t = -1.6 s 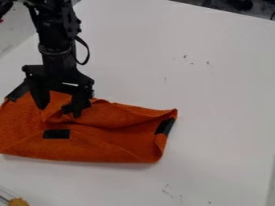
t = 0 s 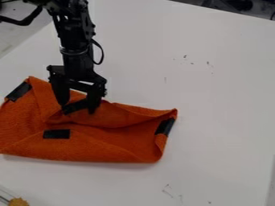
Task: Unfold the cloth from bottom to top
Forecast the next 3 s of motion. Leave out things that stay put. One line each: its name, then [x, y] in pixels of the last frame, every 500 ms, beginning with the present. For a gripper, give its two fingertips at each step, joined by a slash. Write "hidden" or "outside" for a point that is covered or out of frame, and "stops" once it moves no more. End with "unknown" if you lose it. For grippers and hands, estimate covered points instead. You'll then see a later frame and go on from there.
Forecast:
orange cloth with black tape: [77, 126] [77, 126] [77, 127] [79, 122] [82, 117] [83, 114] [85, 111]
black robot gripper: [63, 105]/[92, 114] [66, 106]/[90, 113] [71, 111]/[82, 114] [79, 98]/[85, 99] [91, 77]/[96, 78] [101, 68]/[106, 69] [111, 64]/[116, 65]

